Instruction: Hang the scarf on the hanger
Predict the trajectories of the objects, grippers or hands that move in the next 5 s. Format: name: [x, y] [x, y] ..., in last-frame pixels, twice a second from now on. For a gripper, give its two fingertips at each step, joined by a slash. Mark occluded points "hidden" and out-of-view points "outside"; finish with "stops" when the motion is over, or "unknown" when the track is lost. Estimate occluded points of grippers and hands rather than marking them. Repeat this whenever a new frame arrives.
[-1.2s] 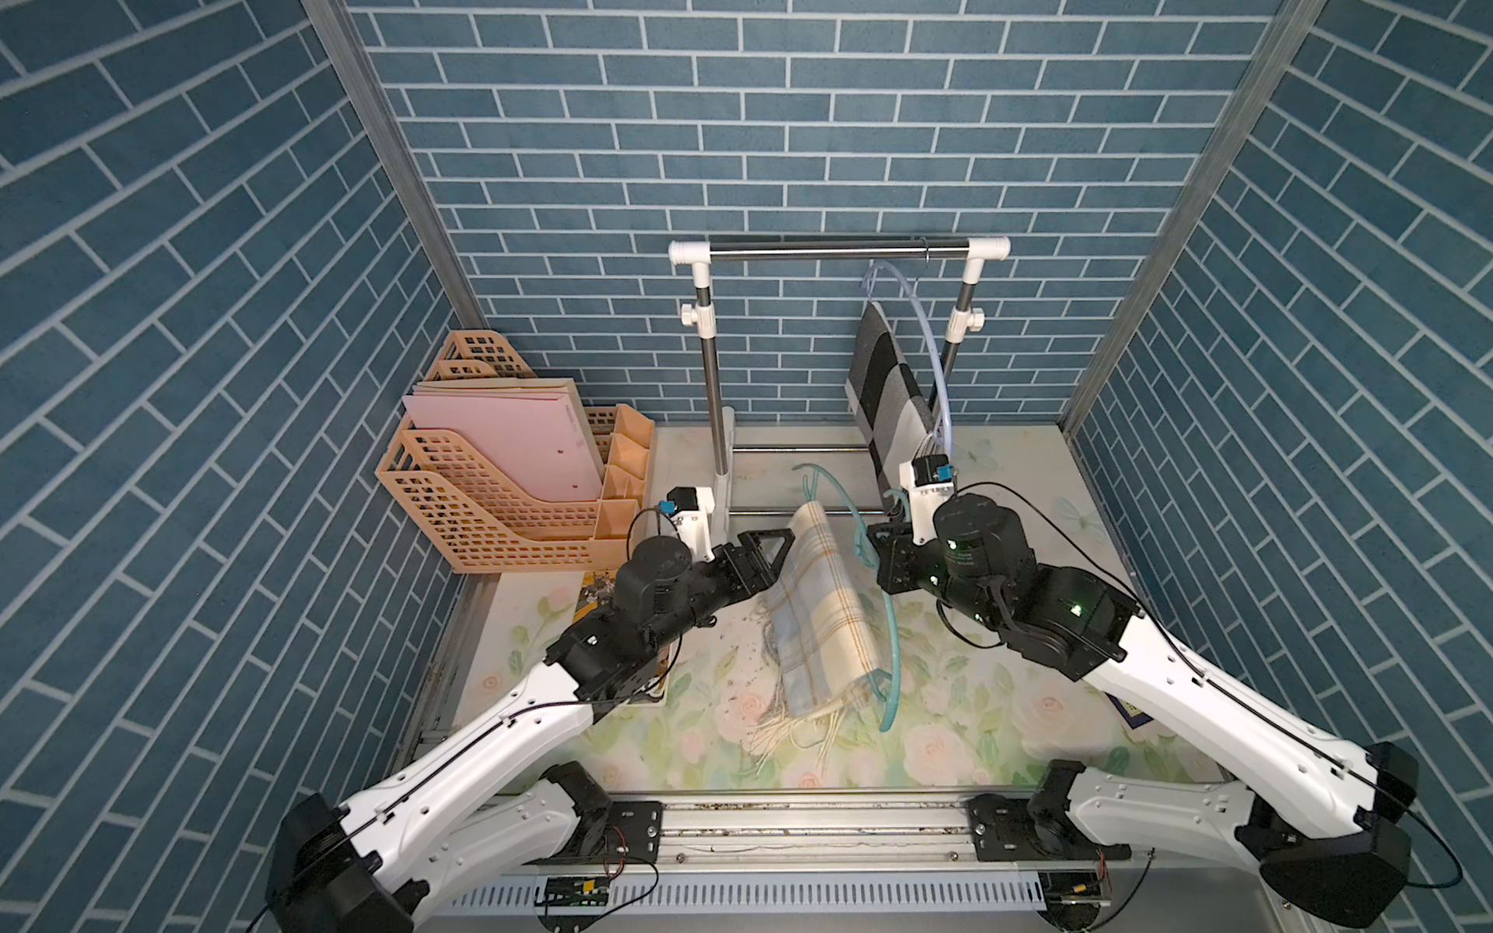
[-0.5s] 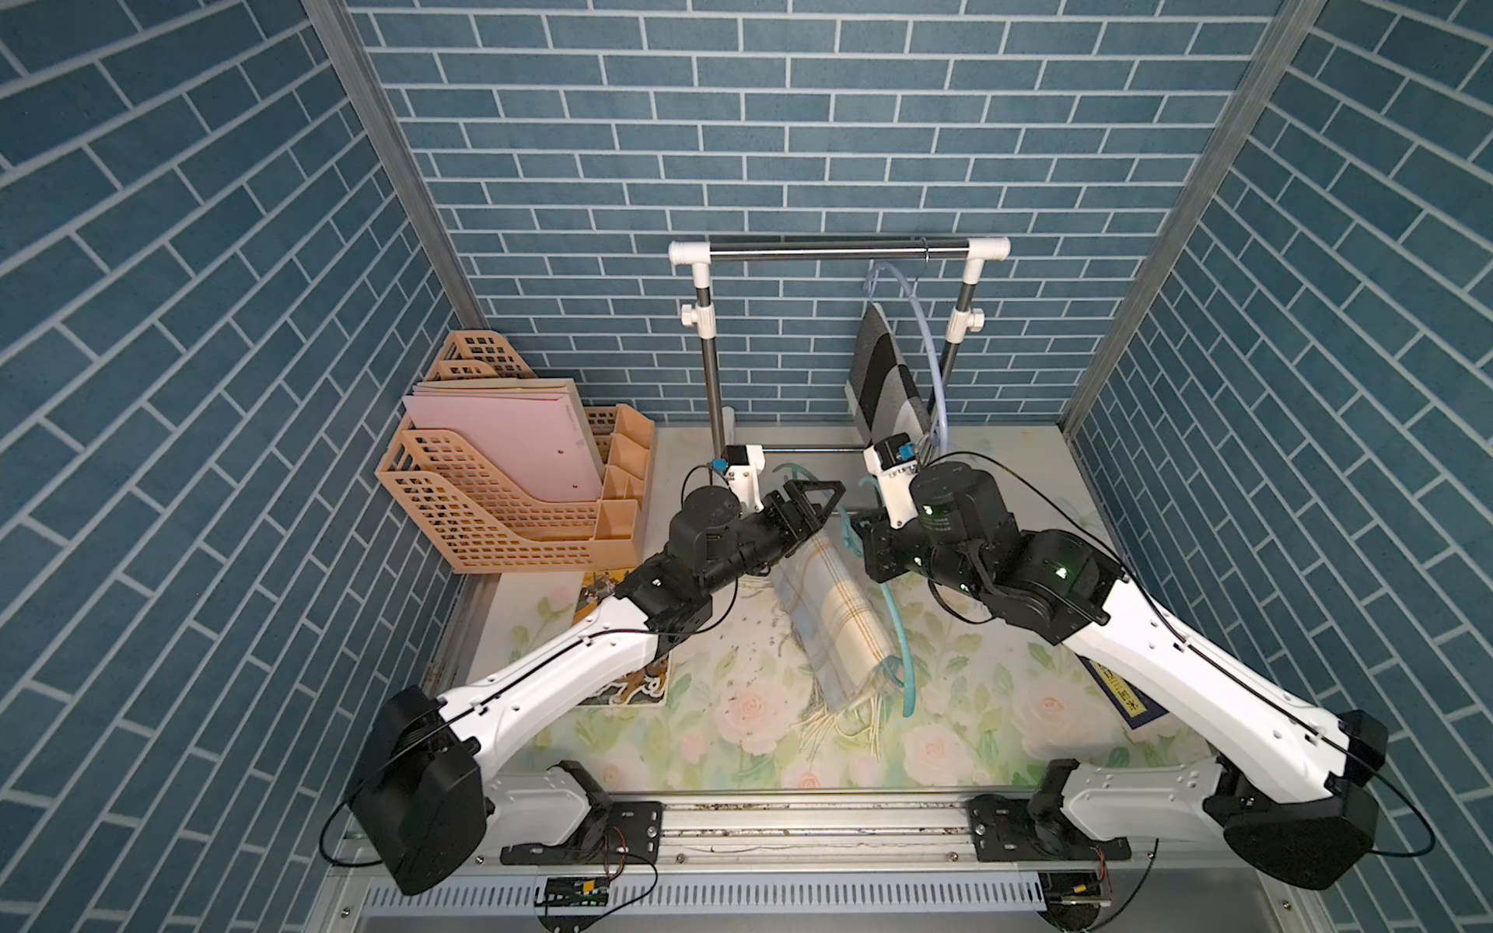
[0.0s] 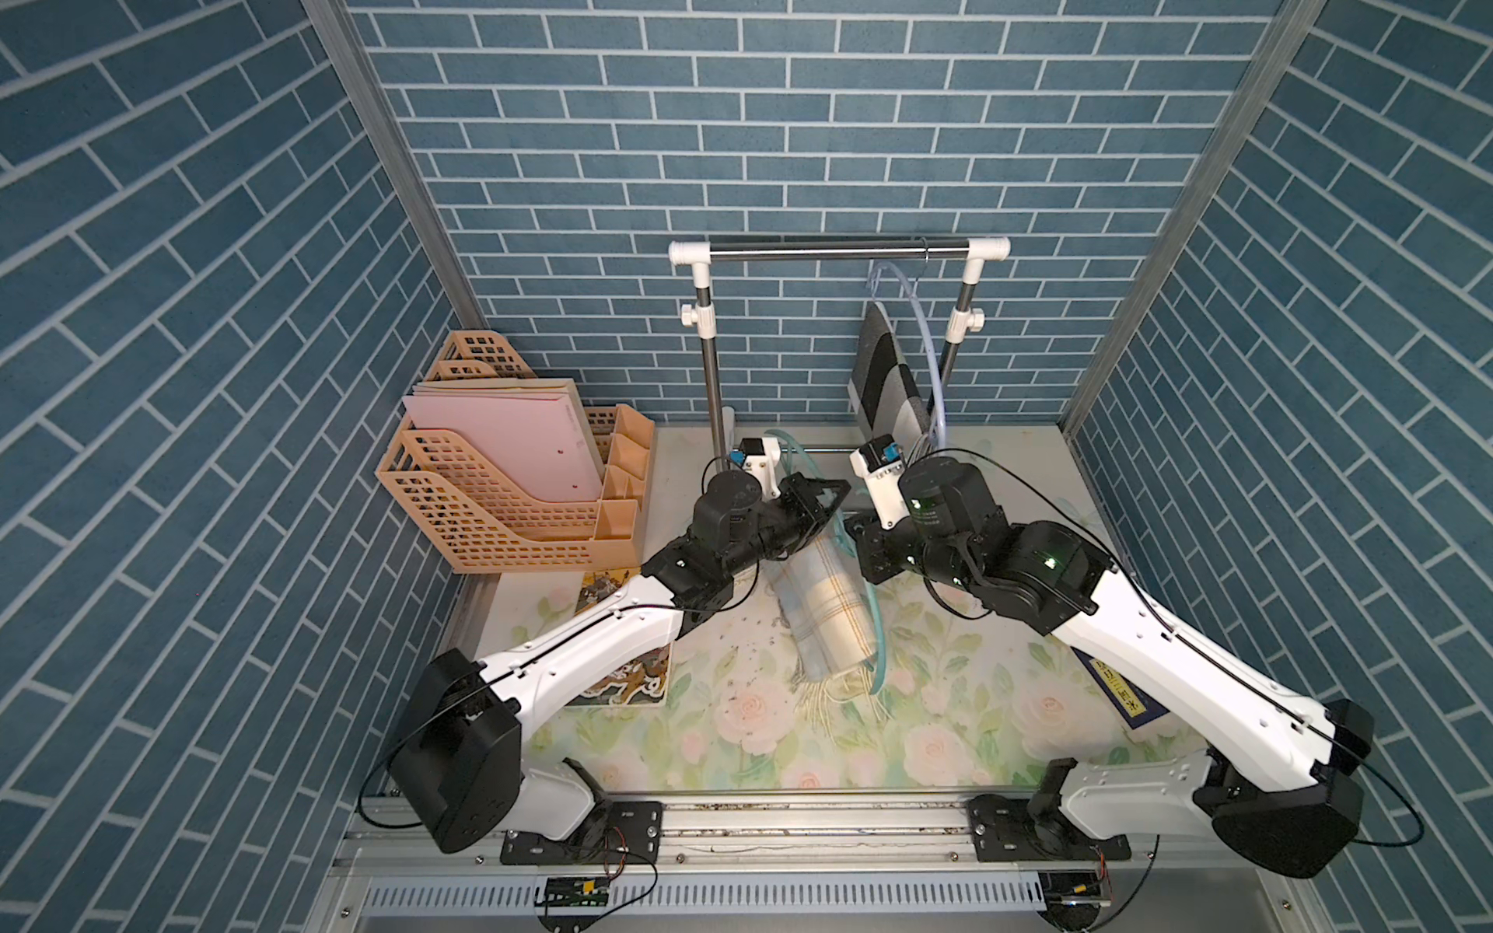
beige plaid scarf: [824, 602] [819, 597] [817, 585] [817, 583] [817, 581] [826, 575] [828, 522] [813, 441] [812, 402] [815, 392] [827, 401]
teal plastic hanger: [847, 546] [842, 541] [837, 532] [837, 529] [837, 526] [847, 514] [853, 459] [841, 371] [842, 335] [844, 329] [847, 341]
robot's left gripper: [846, 488]/[848, 485] [831, 484]/[833, 481] [827, 468]/[828, 465] [822, 469]/[824, 465] [820, 462]/[821, 458] [816, 468]/[822, 454] [766, 484]/[793, 453] [668, 545]/[710, 519] [667, 567]/[710, 541] stops
robot's right gripper: [846, 525]/[850, 523] [857, 569]/[906, 540] [858, 631]/[892, 605] [868, 613]/[875, 608] [866, 609]/[872, 605] [872, 598]/[879, 594] [874, 562]/[881, 559] [841, 452]/[849, 450] [839, 382]/[847, 382] [828, 393]/[836, 393] [826, 438]/[872, 437]

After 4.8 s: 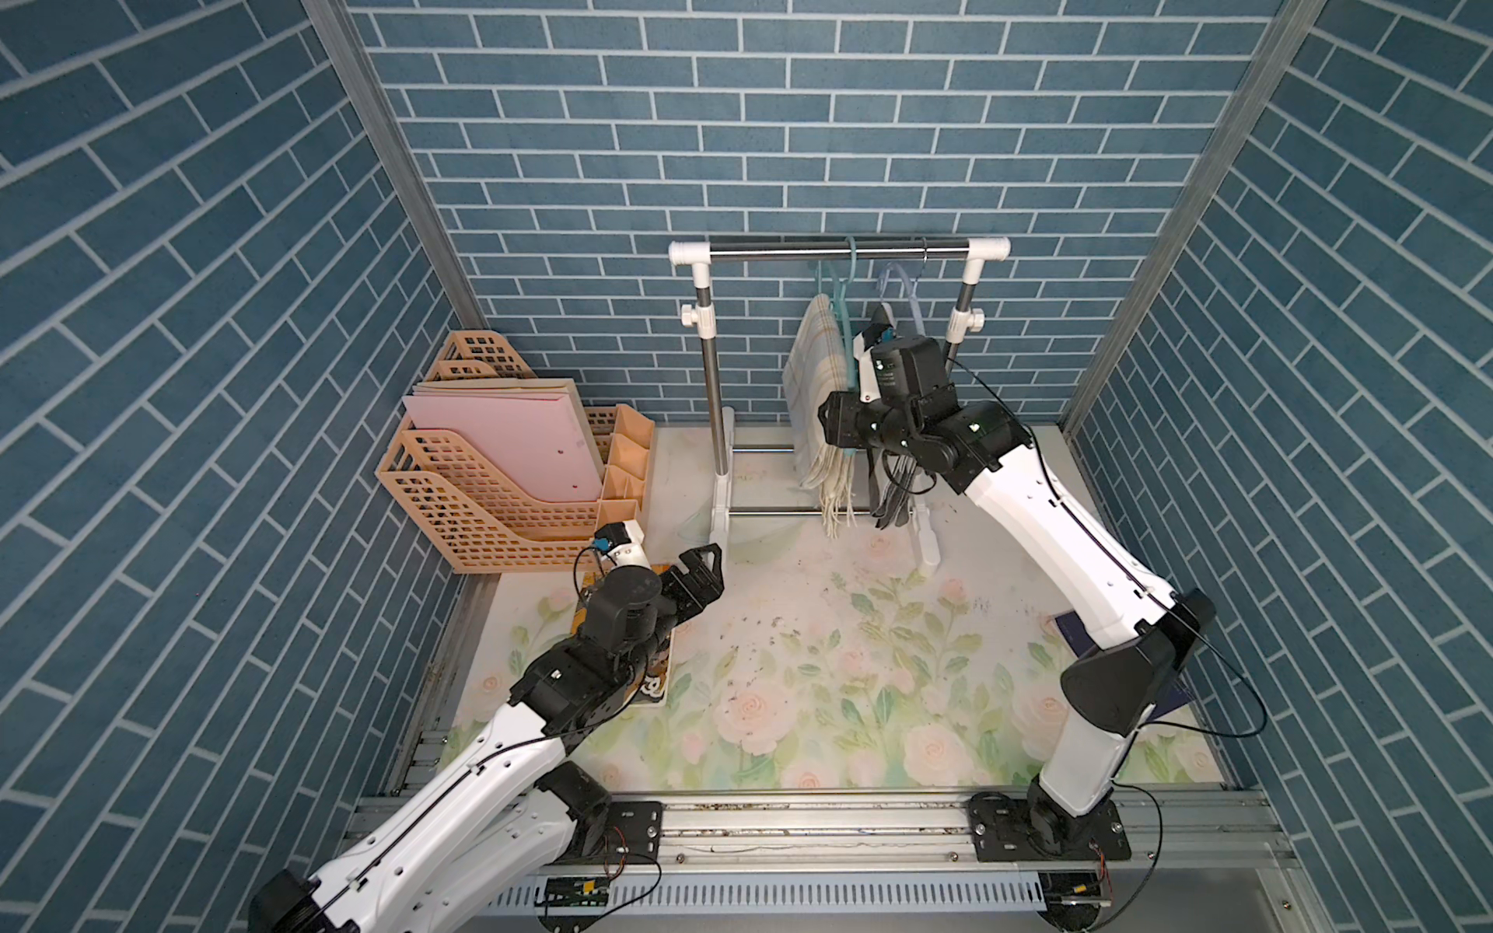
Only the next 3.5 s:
robot's left gripper: [675, 574]/[719, 549] [663, 577]/[711, 551] [605, 580]/[664, 554] [571, 560]/[633, 548] stops
robot's right gripper: [817, 412]/[852, 412] [862, 496]/[905, 486] [954, 566]/[1015, 578] [975, 528]/[1040, 534] [992, 566]/[1054, 572] [990, 540]/[1052, 546] stops

